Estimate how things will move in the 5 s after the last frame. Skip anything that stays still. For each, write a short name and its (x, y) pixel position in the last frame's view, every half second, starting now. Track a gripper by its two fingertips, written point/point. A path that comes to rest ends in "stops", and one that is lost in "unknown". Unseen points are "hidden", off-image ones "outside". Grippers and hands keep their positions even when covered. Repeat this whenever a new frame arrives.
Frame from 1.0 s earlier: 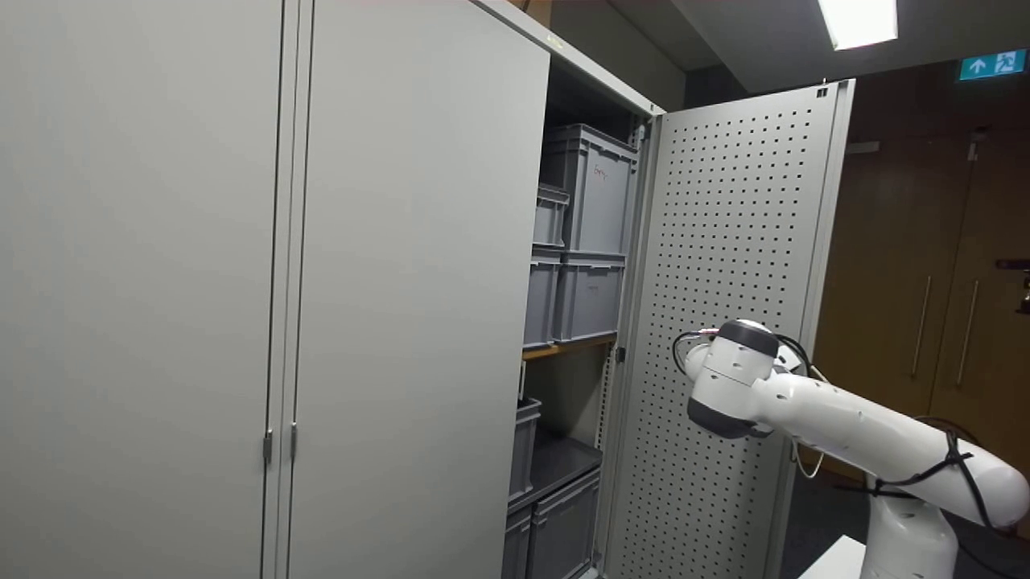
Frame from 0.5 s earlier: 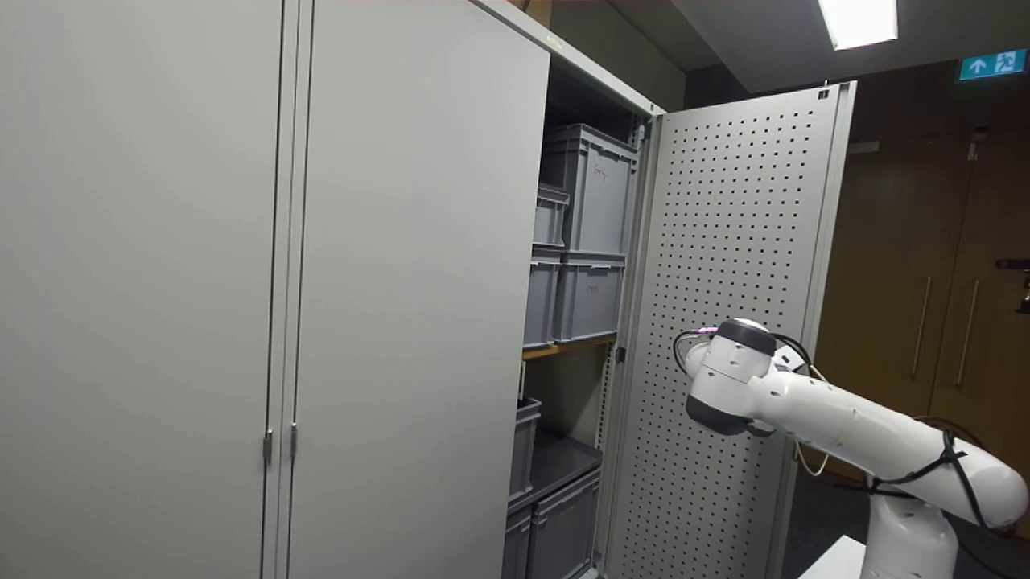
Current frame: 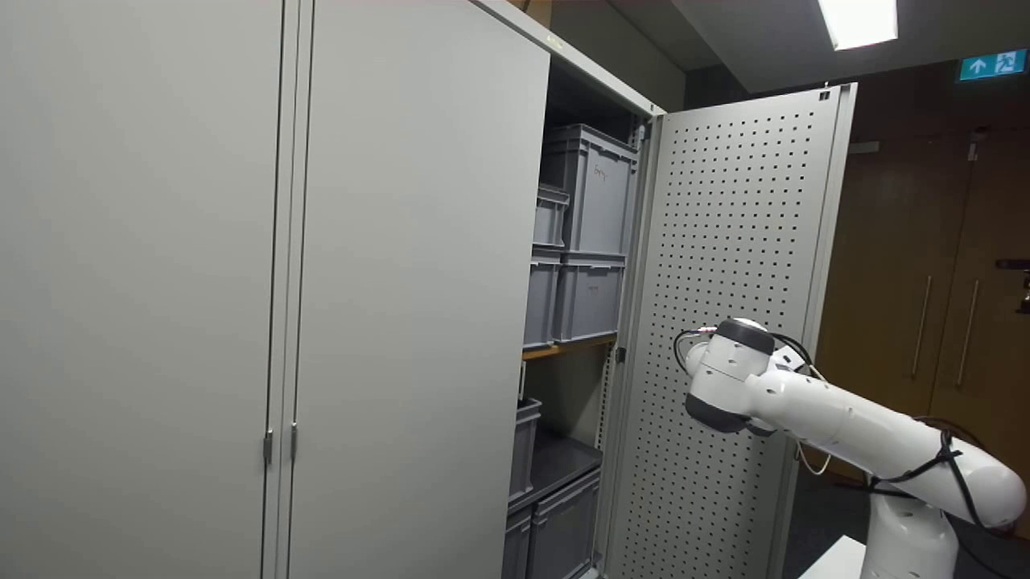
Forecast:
gripper: (810, 382)/(779, 378) (812, 383)/(781, 379) (812, 383)/(781, 379) (813, 383)/(782, 379) (814, 382)/(784, 378) (814, 381)/(784, 377) (806, 379)/(776, 376) (786, 368)/(755, 365) (764, 360)/(733, 357) (741, 357)/(710, 353) (726, 357)/(696, 353)

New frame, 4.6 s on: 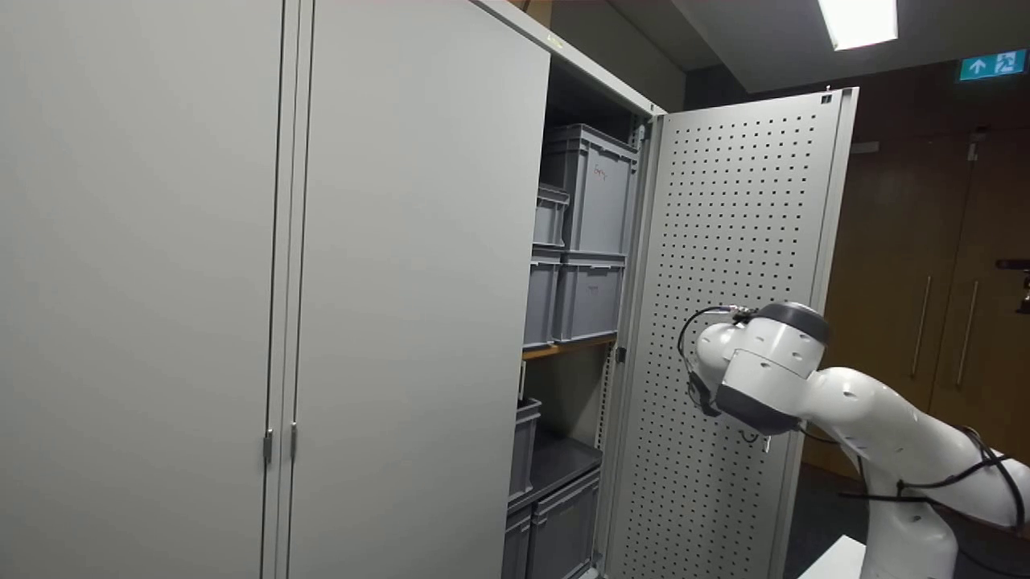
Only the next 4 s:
gripper: (738, 357)/(707, 353) (724, 357)/(694, 353) (709, 355)/(680, 351) (693, 355)/(665, 351) (684, 355)/(657, 353) (679, 356)/(653, 356) (680, 356)/(657, 359) (691, 356)/(670, 360) (691, 359)/(671, 364)

